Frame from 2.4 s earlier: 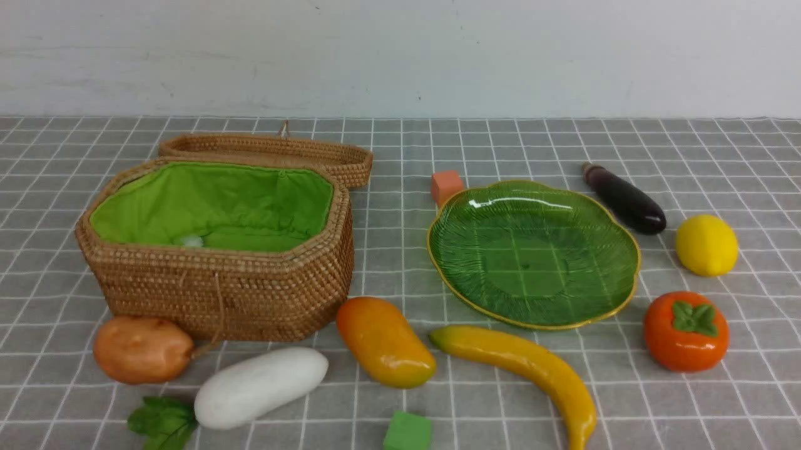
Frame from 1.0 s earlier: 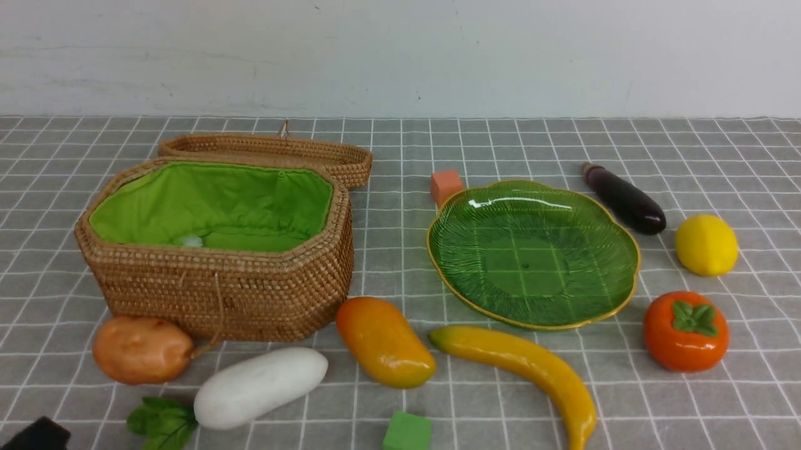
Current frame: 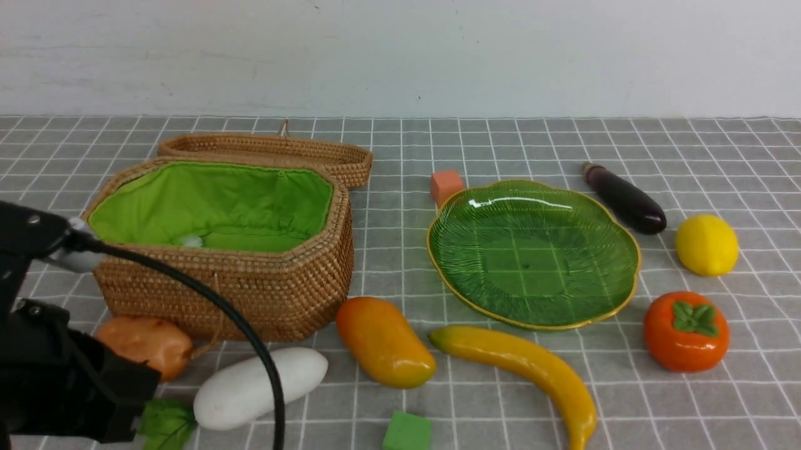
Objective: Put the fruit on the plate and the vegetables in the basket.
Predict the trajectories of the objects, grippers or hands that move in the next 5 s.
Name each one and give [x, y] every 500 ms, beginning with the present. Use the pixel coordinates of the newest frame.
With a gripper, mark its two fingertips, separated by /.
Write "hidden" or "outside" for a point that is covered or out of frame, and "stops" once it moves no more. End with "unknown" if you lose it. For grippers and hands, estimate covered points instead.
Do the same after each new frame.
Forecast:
brown potato: [143, 350] [143, 350] [143, 350] [143, 350] [140, 354] [139, 359] [136, 343] [117, 219] [174, 164] [228, 219] hidden
robot's left gripper: [146, 392]/[146, 392] [132, 375]/[135, 394] [142, 323]/[140, 396] [154, 322]/[146, 385] [146, 339]/[134, 402] [146, 346]/[133, 409] [141, 351]/[128, 411] [81, 283]/[92, 355] [154, 136]/[188, 191] [165, 159]/[204, 210] [202, 389]/[202, 389]

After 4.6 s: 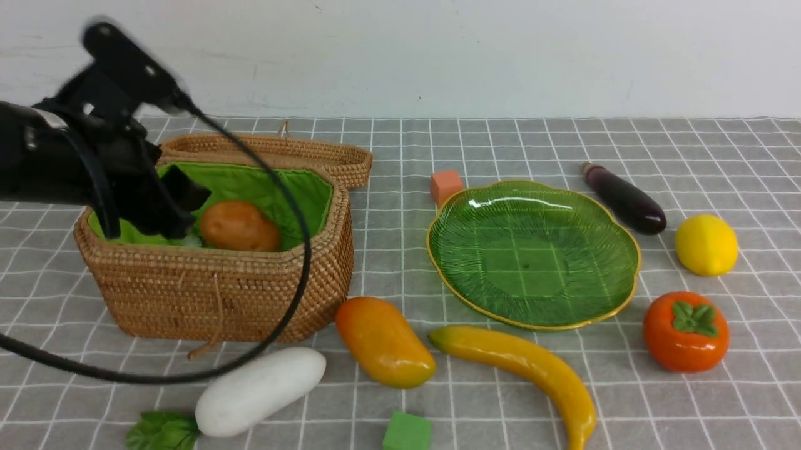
white radish with green leaves: [243, 399] [243, 399] [253, 397] [253, 402] [213, 315] [215, 172] [230, 217] hidden hidden [235, 234] [235, 234]
robot's left gripper: [164, 161]/[205, 203] [199, 409]/[201, 411] [230, 376]/[273, 420] [237, 394]/[270, 428] [199, 313]/[225, 370] [197, 153]/[216, 204] [193, 138]/[224, 203] [327, 306]/[328, 306] [377, 305]/[375, 341] [428, 306]/[395, 362] [418, 338]/[390, 388]

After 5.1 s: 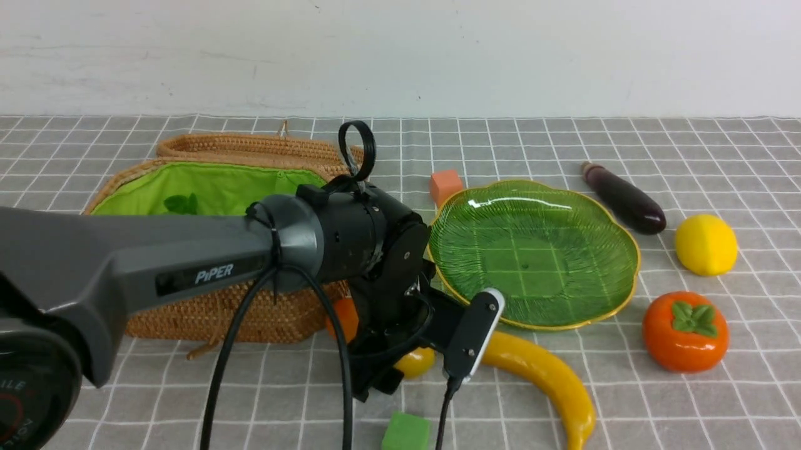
orange mango: [380, 337] [447, 271] hidden hidden [511, 281] [515, 274] stops
yellow banana: [532, 369] [532, 369] [532, 369] [532, 369] [532, 369] [532, 369] [533, 369] [537, 327] [552, 233] [566, 213] [558, 228]
robot's left gripper: [415, 338]/[389, 387] [477, 257]/[461, 310] [556, 227]/[557, 279] [548, 231]/[547, 294] [534, 180]/[551, 195] [294, 303]/[294, 303] [144, 433]/[144, 433] [133, 425]/[133, 425] [147, 339]/[147, 339] [148, 322]/[148, 322] [150, 337]/[150, 337]
robot's right gripper: outside outside outside outside outside [623, 399]/[644, 390] [550, 410]/[591, 389] [554, 417]/[580, 402] [583, 258]/[613, 255] [569, 257]/[615, 253] [699, 281]/[753, 288]

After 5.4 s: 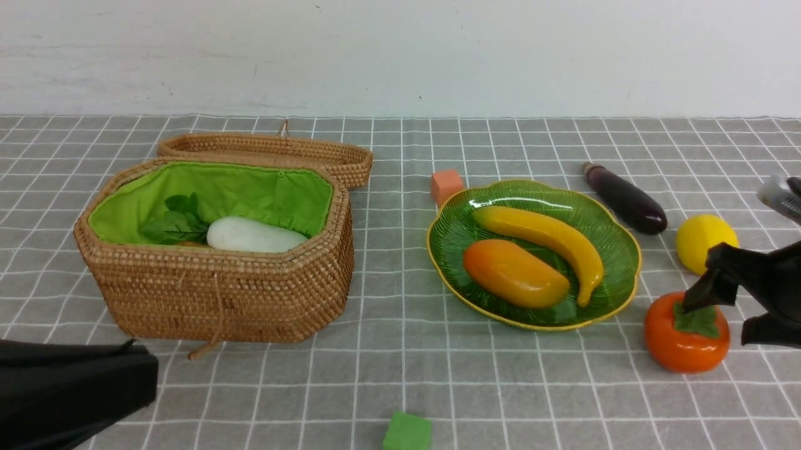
orange mango: [516, 274] [516, 274] [516, 274] [515, 274] [512, 276] [486, 265] [494, 269] [496, 271] [499, 273] [498, 272] [489, 272]
orange persimmon: [686, 331] [688, 346] [677, 228] [603, 253] [582, 283] [556, 262] [568, 276] [563, 272] [569, 276] stops
yellow lemon: [707, 245] [707, 245] [707, 245] [707, 245] [707, 245] [707, 245] [707, 241] [712, 252] [697, 241] [595, 182] [544, 217]
robot's left gripper: [149, 371]/[150, 372] [148, 372]/[150, 374] [150, 342]/[153, 345] [143, 318]/[147, 322] [141, 313]/[145, 317] stops
robot's right gripper: [688, 302]/[744, 331] [655, 326]/[696, 352] [646, 205]/[688, 222] [576, 221]/[624, 230] [628, 189]/[677, 196] [686, 227]/[738, 237] [678, 231]/[726, 240] [673, 255]/[727, 267] [687, 256]/[738, 265] [539, 185]/[581, 184] [523, 202]/[570, 200]

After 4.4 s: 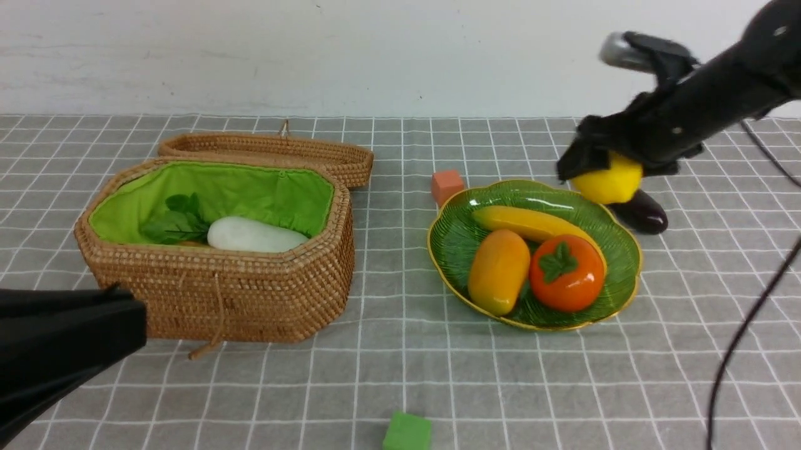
orange mango: [499, 273] [491, 272] [486, 268] stops
yellow lemon: [606, 175] [554, 210] [520, 232] stops
purple eggplant: [626, 200] [626, 200] [626, 200] [632, 199] [647, 198] [489, 133] [288, 170] [227, 225] stops
robot's left gripper: [136, 313]/[142, 319] [135, 314]/[142, 321] [135, 314]/[142, 322] [133, 280]/[143, 288] [127, 280]/[137, 289] [25, 225]/[40, 229] outside outside [42, 395]/[42, 395] [77, 422]/[77, 422] [73, 435]/[74, 435]
robot's right gripper: [577, 171]/[622, 175] [522, 207]/[569, 205] [596, 158]/[641, 153] [608, 183]/[646, 180] [614, 205]/[638, 201] [564, 100]/[589, 98] [217, 160]/[247, 140] [322, 123]/[358, 109] [572, 203]/[572, 203] [646, 317]/[647, 316] [746, 274]/[748, 273]

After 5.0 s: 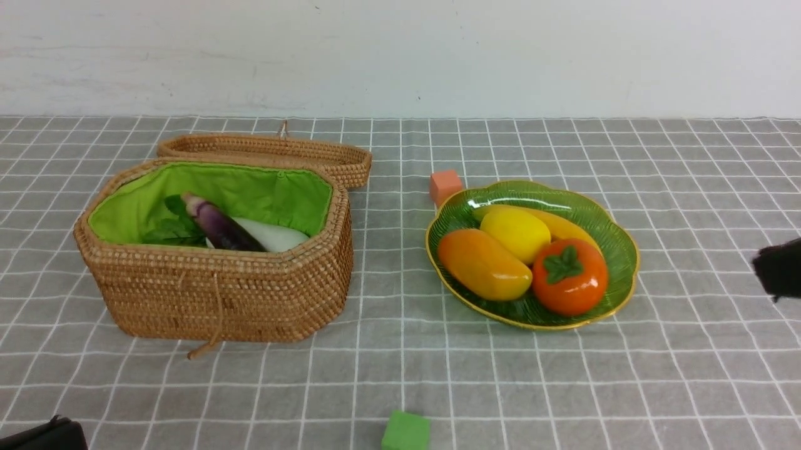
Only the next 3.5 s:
robot's left gripper: [73, 435]/[74, 435] [68, 448]/[70, 449] outside outside [49, 433]/[51, 435] outside outside outside
robot's right gripper: [746, 274]/[748, 273] outside outside outside stops

